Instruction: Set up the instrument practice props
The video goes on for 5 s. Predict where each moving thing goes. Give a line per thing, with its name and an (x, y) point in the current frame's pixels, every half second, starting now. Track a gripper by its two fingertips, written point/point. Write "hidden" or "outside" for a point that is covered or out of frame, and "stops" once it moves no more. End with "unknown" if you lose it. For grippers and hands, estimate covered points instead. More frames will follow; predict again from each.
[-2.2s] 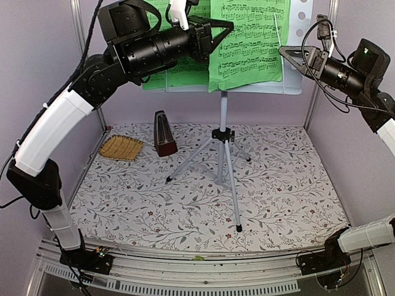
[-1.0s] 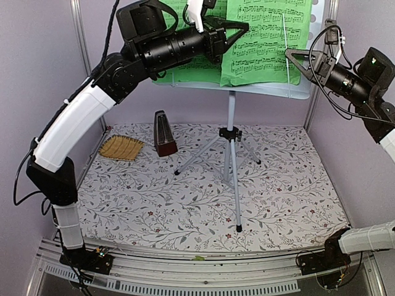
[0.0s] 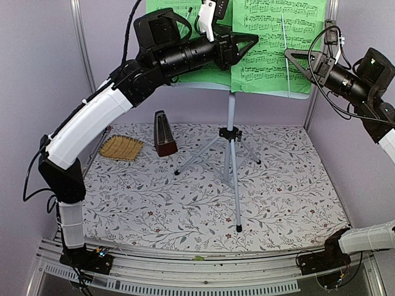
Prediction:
robot's left gripper: (247, 34)/(256, 39) (229, 24)/(242, 29) (231, 45)/(242, 50) (229, 46)/(236, 49) (227, 53)/(237, 57) (225, 56)/(232, 59) (227, 57)/(232, 59) (229, 58)/(234, 60) (231, 61)/(236, 63) (236, 61)/(236, 61) (238, 59)/(238, 59)

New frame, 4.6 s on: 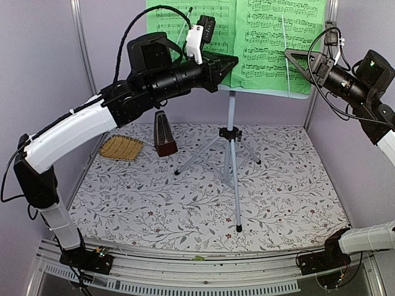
green sheet music with dense notes: (278, 43) (279, 43) (279, 43) (279, 43) (279, 43) (279, 43) (279, 43) (279, 43) (279, 43) (276, 42) (264, 38)
white tripod music stand: (232, 102) (232, 102) (232, 102) (232, 102) (232, 102) (232, 102) (232, 102) (232, 102) (232, 102) (230, 100) (224, 93)
robot's left gripper: (236, 61)/(236, 61) (238, 59)/(238, 59) (238, 60)/(238, 60) (232, 56)/(241, 60) (205, 60)/(224, 67) (180, 116)/(193, 127) (177, 165)/(194, 171) (169, 173)/(187, 173) (164, 169)/(182, 166) (157, 163)/(175, 158) (153, 161)/(170, 155)
robot's right gripper: (285, 52)/(285, 52) (285, 52)/(285, 52) (285, 54)/(285, 54) (292, 52)/(293, 54) (299, 69)/(299, 71) (296, 133)/(298, 131) (263, 184)/(271, 184) (245, 200)/(260, 197) (225, 192)/(243, 187) (217, 179)/(238, 178) (216, 161)/(237, 163)

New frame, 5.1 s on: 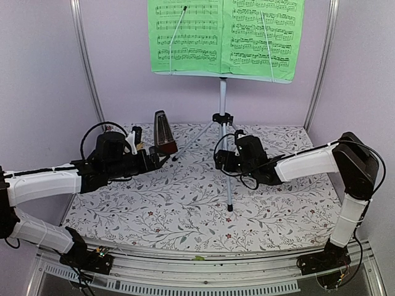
reddish-brown metronome: (164, 135) (164, 135) (164, 135) (164, 135) (164, 135) (163, 132) (154, 124) (163, 147) (177, 184) (180, 195) (180, 195)
robot's left gripper: (152, 161)/(169, 155) (144, 153)/(162, 146) (143, 128)/(163, 119) (153, 124)/(173, 118) (154, 120)/(167, 117) (155, 117)/(167, 116) (144, 102)/(157, 101) (147, 121)/(160, 122) (173, 164)/(185, 170) (176, 168)/(189, 174) (174, 166)/(193, 173)
robot's right gripper: (216, 156)/(237, 159) (216, 148)/(237, 152) (218, 143)/(238, 146) (239, 140)/(259, 144) (254, 137)/(272, 142) (254, 139)/(272, 144) (253, 141)/(271, 145) (251, 147)/(268, 148) (239, 166)/(254, 161) (241, 166)/(258, 162) (241, 167)/(257, 162)

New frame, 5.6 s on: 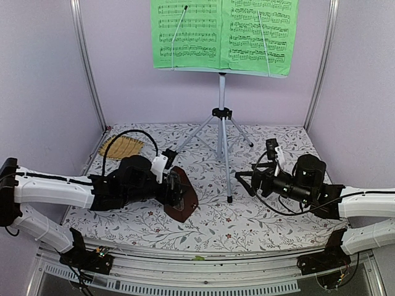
reddish-brown metronome: (180, 195) (180, 195) (180, 195) (180, 195) (182, 193) (184, 180) (193, 148) (201, 117) (199, 105) (203, 111) (204, 110)
robot's left gripper: (170, 178)/(189, 188) (175, 178)/(190, 190) (176, 180)/(191, 191) (177, 178)/(191, 190) (182, 176)/(194, 186) (187, 154)/(200, 167) (206, 114)/(221, 138) (211, 92)/(230, 119) (208, 78)/(230, 104) (216, 87)/(235, 114) (217, 87)/(236, 114)
robot's right gripper: (236, 175)/(251, 167) (238, 181)/(252, 170) (238, 184)/(252, 172) (238, 184)/(252, 173) (238, 184)/(252, 173) (238, 183)/(252, 169) (233, 159)/(247, 140) (227, 155)/(248, 135) (223, 139)/(245, 123) (219, 139)/(232, 128) (222, 136)/(231, 128)

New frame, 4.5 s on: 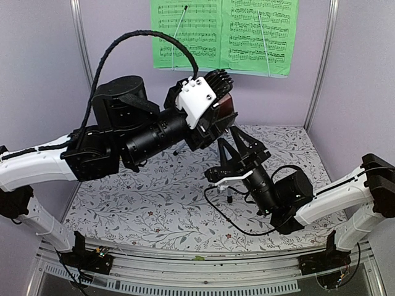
reddish-brown metronome: (204, 111) (204, 110) (203, 109) (205, 109) (210, 114) (211, 120) (209, 127) (209, 121) (209, 112) (210, 104) (215, 110)
robot's left gripper: (216, 87)/(235, 114) (217, 87)/(236, 114) (216, 87)/(235, 114) (216, 83)/(236, 110) (211, 83)/(233, 108) (208, 94)/(230, 117) (202, 106)/(222, 129) (202, 103)/(222, 125) (207, 89)/(227, 112) (216, 77)/(238, 98) (225, 81)/(246, 104)
robot's right gripper: (219, 139)/(232, 128) (222, 136)/(231, 128) (224, 134)/(229, 130) (232, 128)/(233, 128) (233, 127)/(233, 127) (233, 134)/(233, 134) (230, 141)/(230, 142) (235, 133)/(233, 137) (243, 120)/(252, 119) (243, 133)/(264, 115) (241, 136)/(262, 123)

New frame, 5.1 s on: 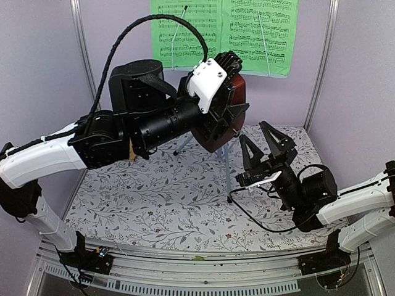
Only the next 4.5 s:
reddish-brown metronome: (216, 110) (217, 109) (218, 110) (221, 112) (222, 113) (221, 111) (216, 116) (213, 132) (208, 145) (204, 159)
robot's left gripper: (226, 82)/(246, 106) (228, 80)/(249, 105) (228, 81)/(250, 105) (232, 84)/(253, 108) (235, 85)/(256, 109) (236, 85)/(256, 109) (224, 85)/(245, 108) (211, 108)/(231, 128) (202, 128)/(221, 146) (200, 134)/(218, 151)
robot's right gripper: (241, 136)/(261, 124) (241, 138)/(260, 126) (240, 139)/(258, 128) (241, 139)/(256, 130) (243, 139)/(250, 135) (243, 138)/(244, 138) (242, 132)/(242, 132) (235, 147)/(235, 147) (227, 163)/(227, 163) (229, 161)/(230, 165)

